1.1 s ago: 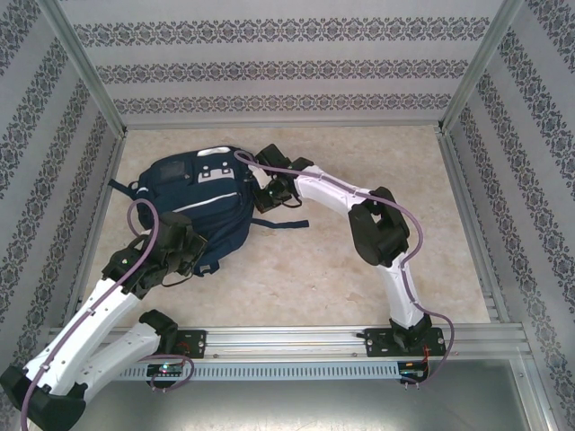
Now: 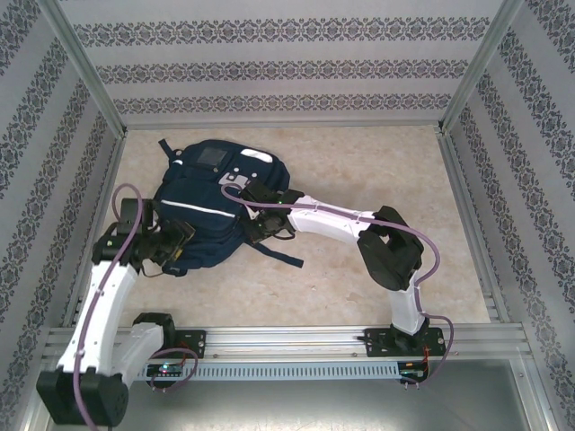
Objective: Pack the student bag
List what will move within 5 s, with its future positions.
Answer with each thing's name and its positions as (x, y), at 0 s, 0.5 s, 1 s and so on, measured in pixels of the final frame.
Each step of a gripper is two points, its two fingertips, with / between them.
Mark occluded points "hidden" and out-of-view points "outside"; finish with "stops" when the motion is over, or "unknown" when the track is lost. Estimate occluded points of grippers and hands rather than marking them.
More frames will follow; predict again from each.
navy blue backpack: (218, 203) (218, 203) (220, 204) (228, 199) (238, 192) (244, 189) (247, 189) (247, 189) (250, 188) (255, 187) (256, 187)
robot's left gripper: (182, 247)/(191, 234) (207, 261)/(218, 243) (213, 251)/(213, 251) (215, 241)/(216, 241) (236, 232)/(236, 231) (257, 219)/(276, 203) (186, 179)/(218, 163) (139, 221)/(170, 210) (152, 209)/(183, 203) (166, 204)/(197, 203) (166, 204)/(197, 203)
robot's right gripper: (253, 232)/(253, 232) (251, 237)/(251, 237) (257, 240)/(257, 240) (277, 218)/(277, 218) (302, 191)/(314, 189) (323, 185)/(347, 184) (363, 187)/(397, 193) (371, 196)/(403, 197) (377, 196)/(408, 197) (373, 194)/(404, 194) (373, 193)/(404, 193)

